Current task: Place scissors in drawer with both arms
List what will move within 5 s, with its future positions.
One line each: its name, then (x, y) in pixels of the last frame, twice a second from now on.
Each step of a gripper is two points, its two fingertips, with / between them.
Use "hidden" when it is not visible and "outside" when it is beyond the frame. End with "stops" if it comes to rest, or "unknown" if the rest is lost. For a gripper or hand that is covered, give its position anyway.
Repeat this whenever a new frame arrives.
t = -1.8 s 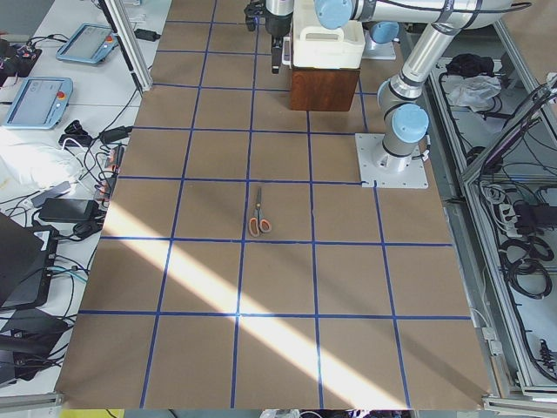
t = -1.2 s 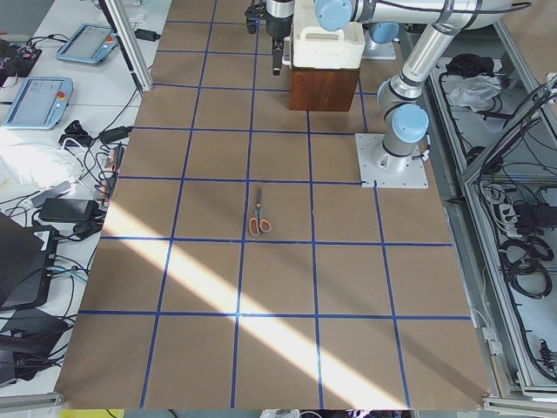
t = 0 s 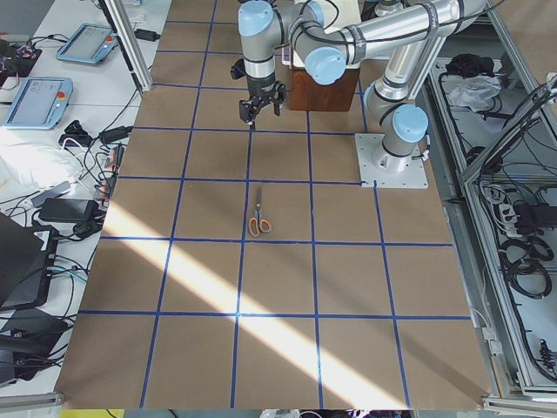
orange-handled scissors: (259, 215) (259, 215) (259, 215) (259, 215) (259, 215) (259, 215) (258, 215) (256, 215) (254, 213) (249, 205) (243, 196)
wooden drawer with white handle: (310, 58) (310, 58) (310, 58) (310, 58) (310, 58) (310, 58) (310, 58) (310, 58) (309, 58) (302, 58) (295, 58)
right gripper: (252, 127)/(278, 115) (239, 154)/(270, 149) (239, 179)/(268, 177) (240, 204)/(267, 203) (243, 207)/(268, 206) (245, 209)/(270, 209) (248, 210)/(266, 210) (250, 211)/(262, 211) (252, 211)/(257, 211) (246, 202)/(252, 202) (241, 193)/(246, 193)
left gripper: outside (258, 35)/(278, 35) (259, 42)/(280, 39) (261, 51)/(282, 43) (265, 54)/(284, 46) (268, 58)/(285, 50) (270, 58)/(286, 50) (271, 58)/(287, 50) (272, 58)/(287, 51) (264, 59)/(279, 51) (256, 59)/(270, 51)

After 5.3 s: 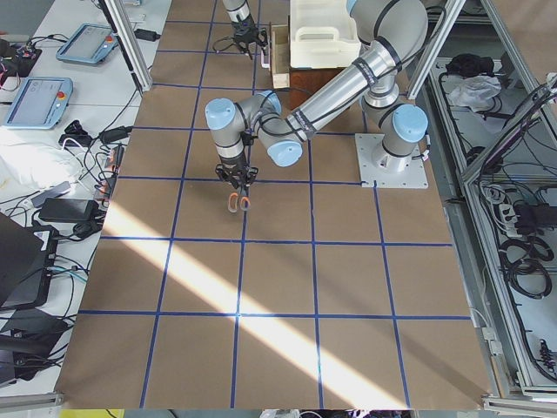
orange-handled scissors: (239, 191) (240, 173) (242, 145) (247, 116) (254, 88) (265, 72) (276, 57) (278, 56) (280, 55) (280, 60) (279, 65)
wooden drawer with white handle: (291, 57) (282, 57) (274, 57) stops
right gripper: (238, 188)/(243, 188) (238, 171)/(243, 171) (239, 142)/(244, 141) (243, 114)/(248, 112) (250, 86)/(255, 84) (261, 70)/(266, 68) (272, 56)/(277, 54) (274, 55)/(280, 53) (276, 54)/(282, 52) (269, 49)/(281, 45) (261, 42)/(279, 35)
left gripper: (252, 59)/(265, 51) (242, 60)/(257, 53) (233, 61)/(248, 54) (228, 60)/(243, 53) (225, 58)/(241, 51) outside outside outside outside outside outside

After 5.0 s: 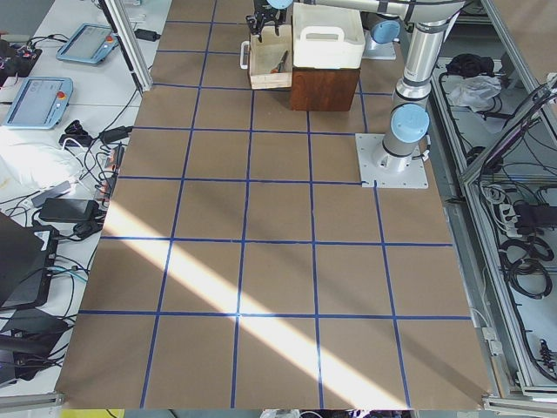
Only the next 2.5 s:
right gripper: (260, 42)/(278, 35) (257, 50)/(267, 41) (255, 57)/(257, 46) (259, 58)/(261, 48) (263, 59)/(264, 49) (265, 60)/(266, 50)

